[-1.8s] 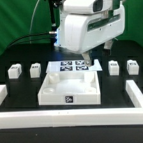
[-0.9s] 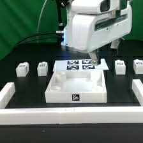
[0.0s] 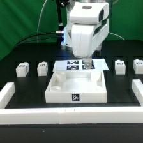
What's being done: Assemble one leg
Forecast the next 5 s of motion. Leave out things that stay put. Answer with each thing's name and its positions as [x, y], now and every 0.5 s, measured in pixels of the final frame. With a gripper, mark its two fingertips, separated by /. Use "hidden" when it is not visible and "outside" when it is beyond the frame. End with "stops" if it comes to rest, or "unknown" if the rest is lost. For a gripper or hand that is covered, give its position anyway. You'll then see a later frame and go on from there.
white square tabletop: [77, 86] [77, 86] [77, 86] [77, 86] [77, 86] [77, 86] [77, 86] [78, 86] [78, 86] [90, 89] [104, 93]
gripper: [90, 67]/[96, 58] [88, 68]/[92, 59] [82, 69]/[82, 59] [79, 70]/[79, 61] [80, 77]/[80, 66] [80, 80]/[80, 69] [80, 78]/[80, 71] [80, 75]/[80, 74] [80, 75]/[80, 74] [88, 78]/[87, 76] [100, 81]/[100, 79]

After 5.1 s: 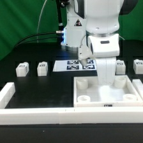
white square tabletop: [106, 94] [109, 96] stops
gripper: [102, 82]/[102, 80] [106, 84]/[106, 82] [106, 87]/[104, 79] [106, 89]/[104, 77] [101, 75]/[100, 65] [97, 71]/[99, 62] [93, 69]/[108, 62] [105, 64]/[125, 62] [127, 61]/outside [129, 60]/outside [128, 58]/outside

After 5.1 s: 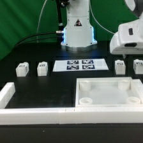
white table leg with tags: [139, 67] [139, 67] [139, 67] [139, 67] [139, 67] [139, 67] [137, 56] [137, 44] [139, 48] [140, 48] [130, 39]
gripper: [129, 57]/outside [131, 59]/outside [133, 65]/outside [130, 69]/outside [134, 69]/outside [135, 69]/outside [133, 56]/[142, 56] [134, 45]/[142, 44] [137, 48]/outside [137, 46]/outside [126, 37]/[137, 35]

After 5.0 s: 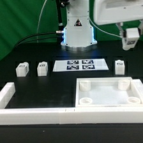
white table leg with tags: [130, 39] [126, 36] [128, 53] [130, 58] [132, 64] [132, 70] [132, 75] [135, 79] [135, 81] [135, 84] [135, 86]
gripper: [126, 37]/[137, 35] [121, 33]/[132, 32] [123, 49]/[134, 47] [129, 54]/[141, 51] [126, 55]/[138, 53] [125, 67]/[137, 65] [125, 68]/[137, 66] [127, 73]/[140, 71] [128, 75]/[140, 73] [128, 79]/[139, 77] [125, 81]/[141, 78]

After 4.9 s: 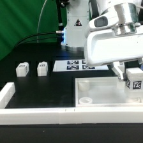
gripper: [127, 80]/[140, 78] [120, 82]/outside [121, 78]/outside [122, 73]/outside [119, 75]/outside [122, 78]/outside [123, 80]/outside [128, 79]/[140, 76] [126, 78]/[139, 77] [125, 77]/[136, 80] [126, 76]/[134, 80]

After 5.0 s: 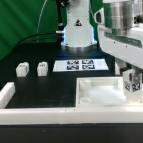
gripper: [126, 76]/[134, 80] [119, 76]/[142, 82] [118, 79]/outside [118, 82]/outside [124, 80]/[139, 77] [126, 80]/[138, 77] [127, 77]/[140, 78] [131, 76]/[140, 79] [134, 75]/[142, 80] [126, 76]/outside [123, 79]/outside

